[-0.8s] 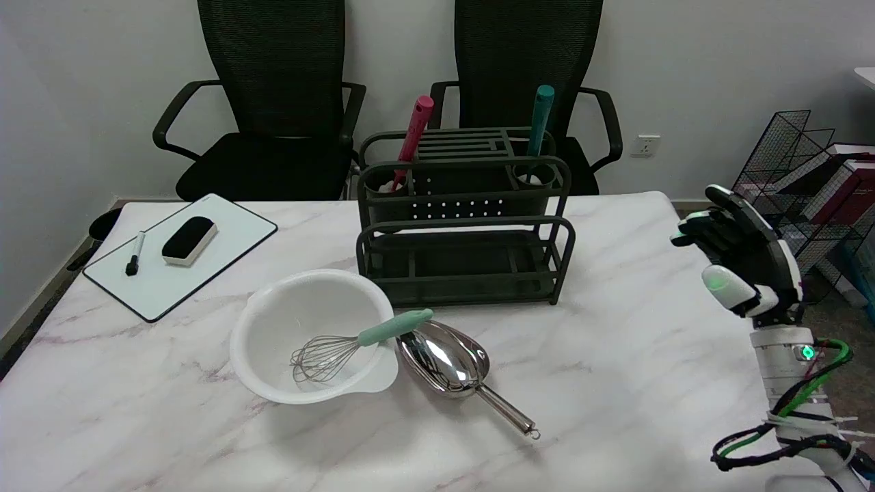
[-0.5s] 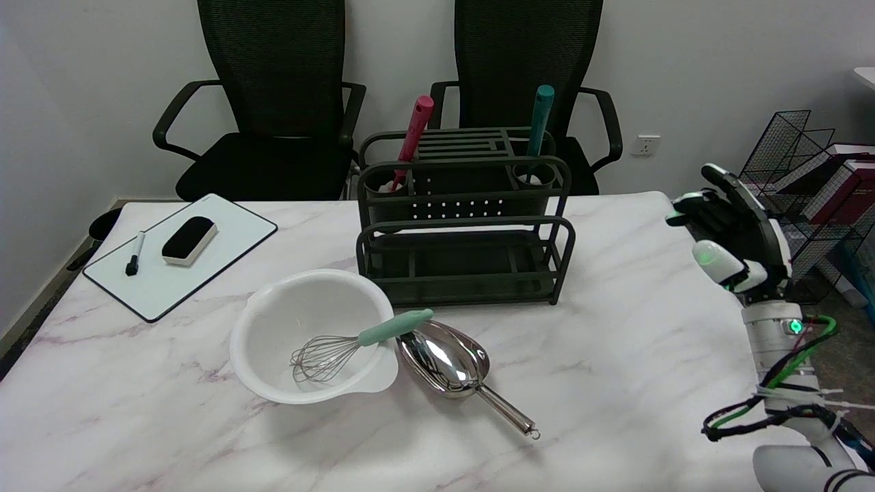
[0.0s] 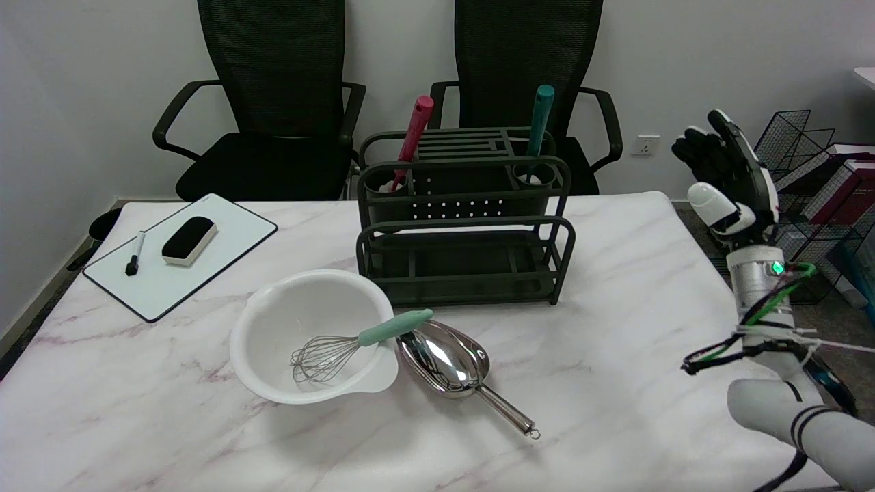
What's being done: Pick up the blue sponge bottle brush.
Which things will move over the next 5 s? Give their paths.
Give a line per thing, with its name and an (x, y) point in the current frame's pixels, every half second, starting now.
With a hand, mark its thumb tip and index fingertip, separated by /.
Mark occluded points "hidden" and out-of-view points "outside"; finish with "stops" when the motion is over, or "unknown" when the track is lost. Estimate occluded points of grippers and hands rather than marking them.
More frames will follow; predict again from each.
blue sponge bottle brush: (533, 153) (533, 153) (533, 153) (533, 153) (533, 153) (532, 153) (533, 154) (535, 154) (537, 153) (541, 146) (548, 135)
five-fingered robot hand: (694, 191)/(714, 115) (654, 137)/(673, 63) (601, 115)/(615, 44) (554, 107)/(565, 37) (523, 113)/(531, 44) (507, 113)/(515, 48) (507, 101)/(518, 70) (517, 89)/(527, 90) (523, 82)/(532, 93) (531, 72)/(540, 87) (540, 60)/(548, 77)

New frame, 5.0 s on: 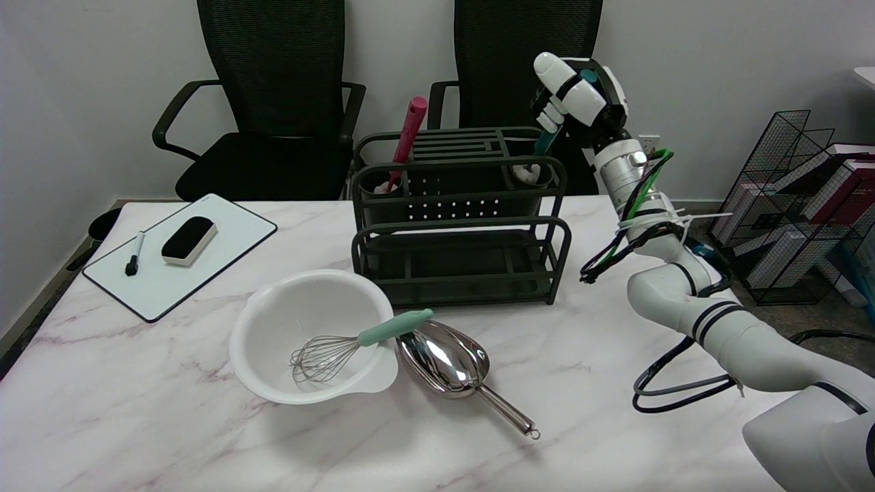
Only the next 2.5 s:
blue sponge bottle brush: (548, 135) (569, 118) (590, 101) (600, 92) (619, 80) (630, 74)
five-fingered robot hand: (540, 60)/(548, 77) (569, 38)/(576, 56) (597, 16)/(604, 36) (611, 4)/(617, 25) (643, 1)/(644, 19) (661, 0)/(657, 16)

